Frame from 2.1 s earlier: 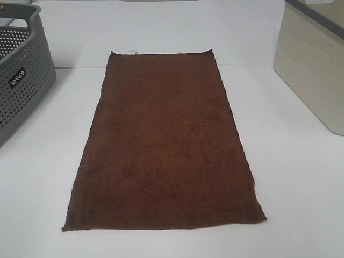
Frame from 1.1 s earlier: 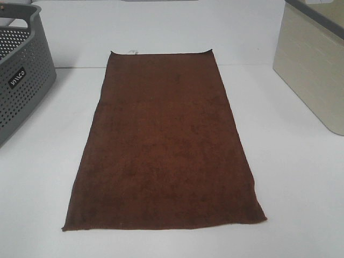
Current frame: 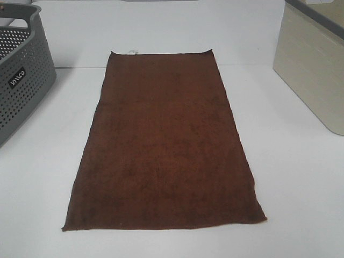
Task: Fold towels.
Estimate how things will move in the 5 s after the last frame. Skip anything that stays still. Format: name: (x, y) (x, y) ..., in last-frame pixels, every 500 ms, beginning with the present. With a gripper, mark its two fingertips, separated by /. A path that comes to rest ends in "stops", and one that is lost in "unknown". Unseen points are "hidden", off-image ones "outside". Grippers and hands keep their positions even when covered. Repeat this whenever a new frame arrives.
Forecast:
brown towel: (163, 149) (163, 149) (163, 149) (163, 149) (163, 149) (163, 149) (163, 149) (164, 149) (165, 148) (165, 151) (163, 167)
left gripper: outside outside outside outside outside (10, 127)/(3, 148) (74, 168)/(44, 184) (103, 179)/(76, 191) (112, 176)/(93, 186) (98, 189)/(97, 193) (80, 218)/(78, 224)
right gripper: outside outside outside outside outside (334, 162)/(342, 177) (271, 171)/(309, 183) (248, 177)/(279, 192) (238, 182)/(257, 194) (241, 192)/(243, 196) (254, 212)/(256, 216)

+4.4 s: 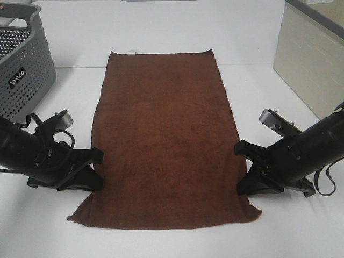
brown towel: (166, 148) (163, 164) (160, 171) (157, 146) (151, 115) (152, 106) (154, 97) stops
left gripper: (102, 183)/(101, 187) (84, 212)/(82, 217) (75, 222)/(72, 228) (88, 171)/(85, 175) (85, 96)/(83, 99) (96, 81)/(94, 84) (107, 66)/(104, 69) (119, 61)/(94, 72) (121, 58)/(94, 69) (112, 80)/(82, 90) (102, 102)/(71, 111)
right gripper: (238, 188)/(240, 192) (252, 208)/(254, 212) (259, 207)/(261, 213) (246, 150)/(248, 154) (223, 89)/(224, 92) (216, 77)/(218, 79) (209, 64)/(211, 67) (199, 60)/(224, 67) (198, 53)/(225, 63) (203, 74)/(230, 85) (207, 96)/(235, 107)

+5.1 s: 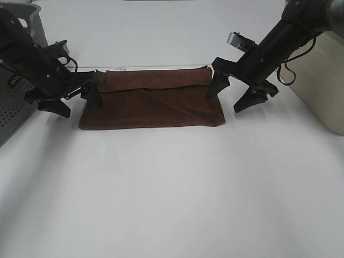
brown towel: (153, 100) (153, 101) (154, 103) (154, 116) (154, 123) (152, 109) (150, 105) (150, 105) (150, 105) (142, 105) (137, 99)
left gripper: (101, 105)/(69, 114) (98, 110)/(79, 117) (95, 116)/(88, 119) (87, 131)/(85, 134) (81, 133)/(79, 136) (83, 102)/(81, 105) (87, 95)/(83, 98) (95, 94)/(75, 102) (98, 97)/(83, 103) (88, 94)/(84, 97) (97, 72)/(94, 74)
right gripper: (208, 98)/(235, 110) (211, 104)/(228, 112) (215, 110)/(222, 113) (223, 125)/(226, 126) (229, 129)/(232, 130) (223, 101)/(225, 103) (215, 96)/(224, 100) (210, 91)/(231, 99) (209, 88)/(235, 97) stops

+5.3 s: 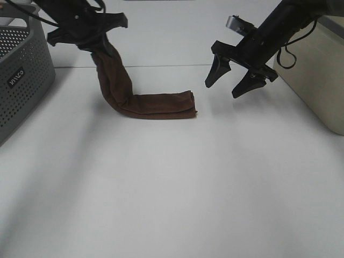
brown towel: (137, 95) (149, 98) (161, 101) (161, 101) (162, 102) (165, 103) stops
left gripper: (113, 54)/(110, 55) (154, 56)/(138, 63) (195, 58)/(165, 71) (146, 30)/(116, 41) (137, 38)/(107, 48) (129, 40)/(97, 47) (98, 28)/(60, 27) (75, 13)/(32, 6) outside outside outside
right gripper: (207, 85)/(234, 96) (208, 74)/(235, 86) (209, 63)/(236, 76) (162, 64)/(186, 80) (151, 77)/(173, 95) (182, 77)/(208, 90) (224, 55)/(259, 61) (277, 79)/(309, 85) (322, 128)/(343, 134) outside outside

